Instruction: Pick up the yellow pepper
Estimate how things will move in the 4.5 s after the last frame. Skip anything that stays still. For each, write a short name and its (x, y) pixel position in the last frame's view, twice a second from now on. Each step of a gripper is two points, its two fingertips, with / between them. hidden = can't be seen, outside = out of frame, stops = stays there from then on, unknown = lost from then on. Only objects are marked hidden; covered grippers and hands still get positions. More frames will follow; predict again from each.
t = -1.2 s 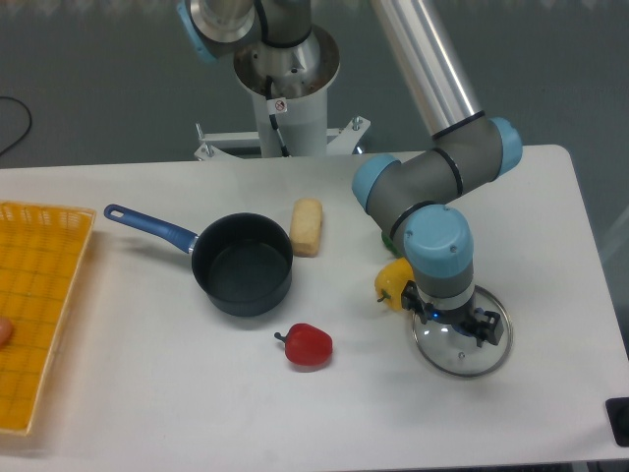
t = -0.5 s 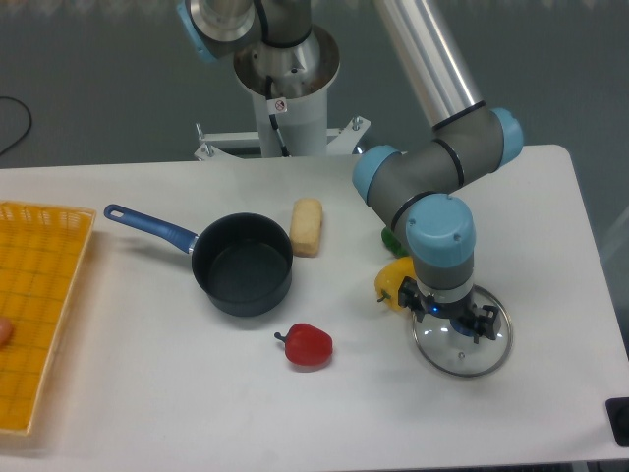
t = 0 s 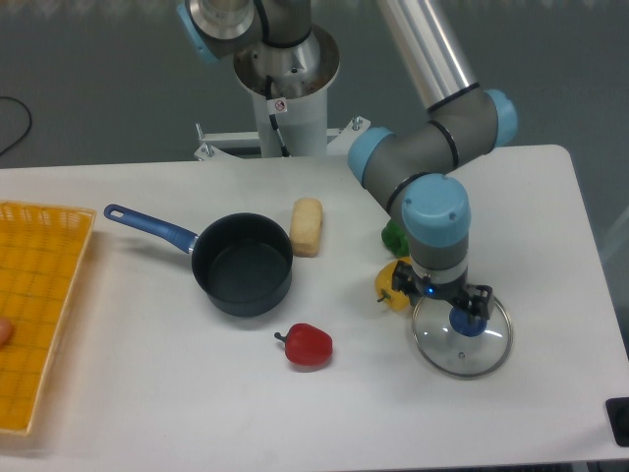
yellow bell pepper: (399, 283) (399, 283) (401, 283) (402, 283) (404, 283) (405, 283) (406, 283) (414, 280) (417, 274) (419, 265)
gripper: (472, 317)/(418, 303) (431, 301)/(382, 284) (419, 304)/(374, 281) (419, 304)/(379, 274) (415, 296)/(376, 266) (407, 293)/(380, 272) (408, 290)/(390, 277) (422, 285)/(405, 273) (425, 278)/(406, 266) (430, 266)/(410, 255)

